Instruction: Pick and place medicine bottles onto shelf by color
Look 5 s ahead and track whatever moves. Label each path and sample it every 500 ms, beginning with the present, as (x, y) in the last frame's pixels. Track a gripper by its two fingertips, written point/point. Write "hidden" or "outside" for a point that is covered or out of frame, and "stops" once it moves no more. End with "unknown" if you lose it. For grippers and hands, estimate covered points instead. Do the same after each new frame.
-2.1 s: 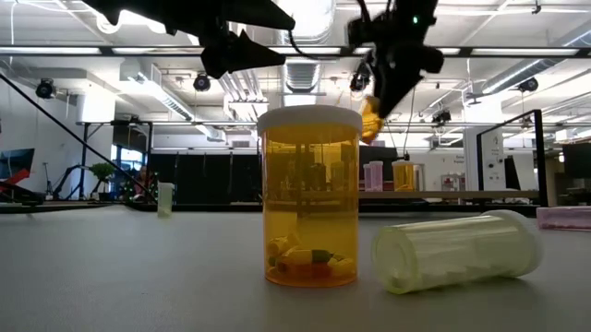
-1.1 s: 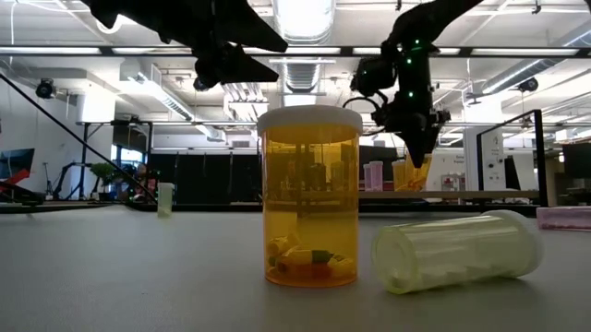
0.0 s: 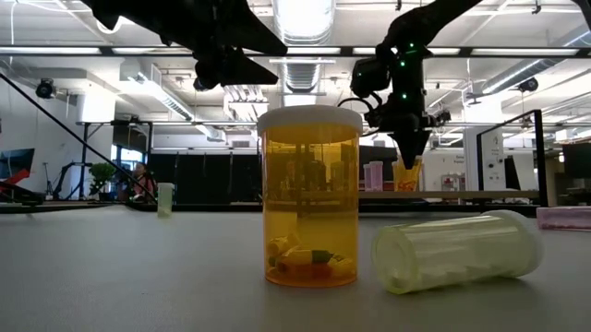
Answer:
robot's right gripper: (409, 170)/(415, 168) (410, 170)/(415, 168) (414, 170)/(418, 167) (414, 170)/(419, 167) (413, 171)/(418, 168) (409, 171)/(414, 168) (411, 171)/(416, 168) (430, 154)/(436, 152) (442, 133)/(452, 134) (498, 142)/(510, 143) outside

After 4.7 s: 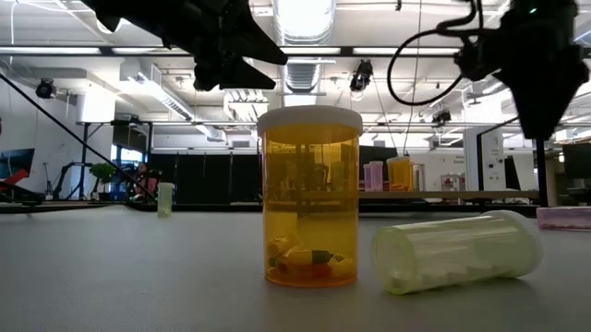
blue bottle with pink pills: hidden hidden hidden hidden hidden hidden hidden hidden hidden (410, 172) (381, 177)
robot's right gripper: (531, 136)/(544, 140) outside outside outside outside outside outside outside (555, 159)/(554, 165) (412, 157)/(415, 162) (375, 168)/(378, 172)

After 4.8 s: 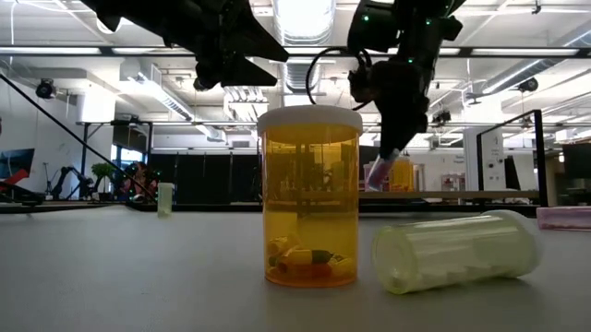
blue bottle with pink pills: (383, 167) (378, 192) (368, 198) stops
robot's left gripper: (276, 81)/(287, 59) (276, 81)/(287, 59) (272, 89)/(282, 69) (272, 89)/(282, 69) (270, 92)/(280, 72) (268, 96)/(277, 76) (269, 96)/(275, 73) (267, 99)/(270, 74) stops
robot's right gripper: (384, 156)/(387, 160) (378, 181)/(380, 182) (370, 196)/(370, 196) (369, 195)/(370, 195) (409, 152)/(411, 156) (457, 107)/(449, 122) (482, 27)/(440, 79) (507, 173)/(437, 181) (521, 237)/(453, 227) (513, 239)/(447, 229) (499, 235)/(454, 230)

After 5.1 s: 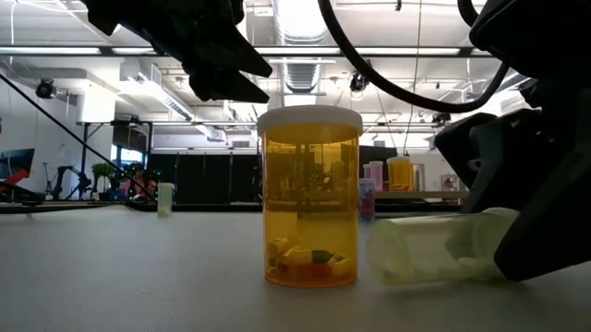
pale yellow pill bottle: (450, 247) (466, 162) (454, 93) (463, 134) (474, 143) (482, 164) (491, 182) (487, 194) (475, 199) (466, 200) (466, 200)
robot's left gripper: (267, 98)/(270, 74) (268, 98)/(271, 73) (268, 97)/(272, 72) (278, 80)/(283, 51) (282, 84)/(287, 56) (284, 107)/(291, 81) (285, 105)/(292, 79) (285, 103)/(293, 76) stops
robot's right gripper: (496, 233)/(456, 230) (506, 148)/(484, 162) (468, 83)/(472, 96) (472, 127)/(478, 132) (483, 135)/(487, 134) (490, 156)/(490, 153) (509, 172)/(505, 168) (499, 184)/(495, 181) (488, 189)/(485, 187) (480, 191)/(476, 189) (477, 192)/(473, 190)

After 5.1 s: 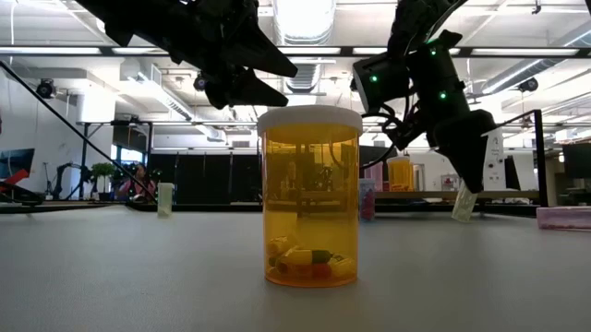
pale yellow pill bottle: (465, 200) (458, 201) (456, 201) (456, 198) (461, 189) (458, 183) (456, 178) (452, 169) (444, 148) (435, 127) (420, 102)
robot's left gripper: (287, 101)/(295, 74) (287, 101)/(295, 75) (287, 101)/(295, 75) (287, 101)/(295, 76) (288, 100)/(296, 74) (289, 100)/(298, 75) (289, 102)/(299, 77) (289, 103)/(299, 79) (289, 105)/(299, 84) (292, 104)/(303, 82) (326, 68)/(337, 54)
robot's right gripper: (476, 192)/(472, 191) (464, 195)/(462, 194) (465, 195)/(460, 193) (466, 194)/(460, 193) (467, 185)/(462, 185) (455, 156)/(452, 155) (452, 162)/(454, 161) (457, 177)/(461, 175) (455, 174)/(458, 173) (451, 144)/(455, 145) (429, 98)/(429, 103)

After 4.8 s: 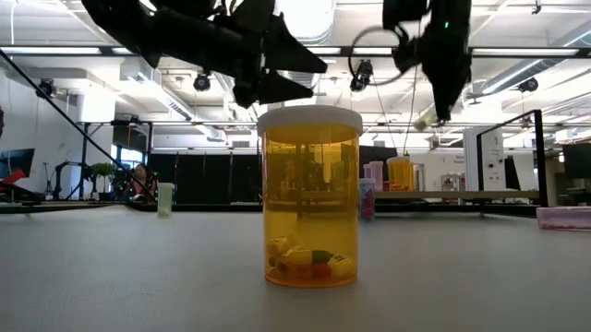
pale yellow pill bottle: (430, 114) (404, 83) (378, 51) (356, 23) (354, 12) (354, 6) (354, 2) hidden hidden hidden hidden
robot's left gripper: (312, 93)/(324, 69) (333, 28)/(345, 22) (336, 12)/(347, 6) (335, 12)/(344, 11) (337, 8)/(343, 6) (338, 7)/(341, 5) (337, 3)/(341, 2) (338, 5)/(341, 3) outside outside outside
robot's right gripper: (441, 119)/(444, 122) (388, 59)/(388, 69) (367, 31)/(366, 44) (364, 13)/(362, 30) (363, 1)/(360, 19) outside/(356, 16) outside/(352, 11) outside/(346, 11) outside outside outside

